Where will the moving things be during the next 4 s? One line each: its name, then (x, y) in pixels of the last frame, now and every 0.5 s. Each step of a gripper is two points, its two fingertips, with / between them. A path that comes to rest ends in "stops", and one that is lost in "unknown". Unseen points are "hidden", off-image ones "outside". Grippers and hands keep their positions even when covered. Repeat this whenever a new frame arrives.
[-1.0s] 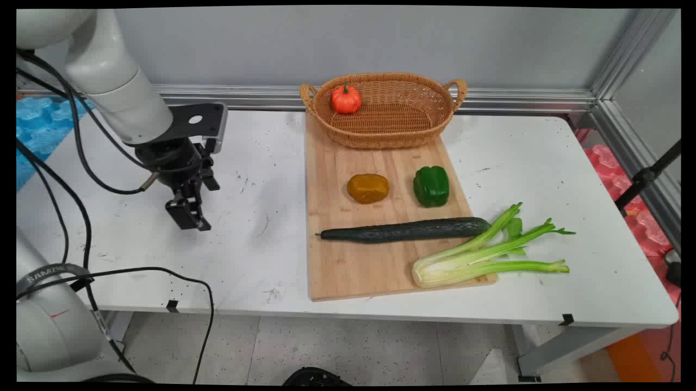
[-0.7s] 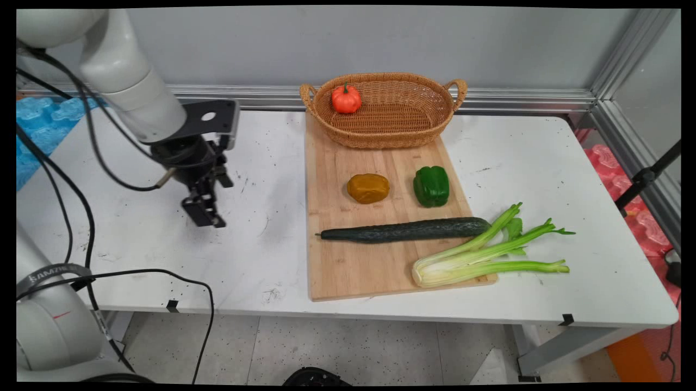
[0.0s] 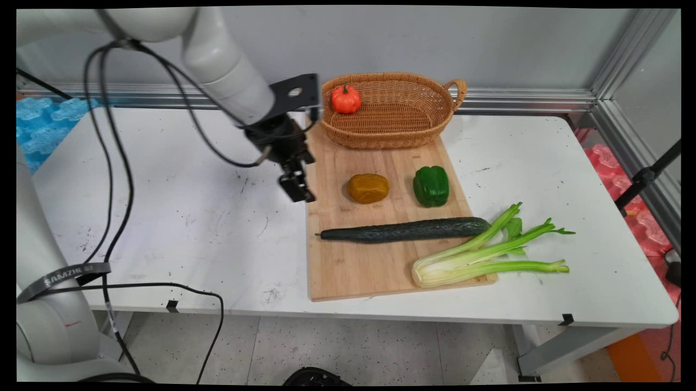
yellow-brown potato: (368, 188) (368, 188) (368, 188) (376, 176) (385, 163) (394, 149) (403, 106) (398, 87) (393, 84)
black robot gripper: (310, 199)/(311, 161) (351, 187)/(349, 150) (368, 192)/(364, 156) (377, 183)/(374, 151) (386, 173)/(383, 145) (396, 161)/(392, 137) (406, 117)/(400, 96) (401, 96)/(396, 77) (395, 93)/(390, 74)

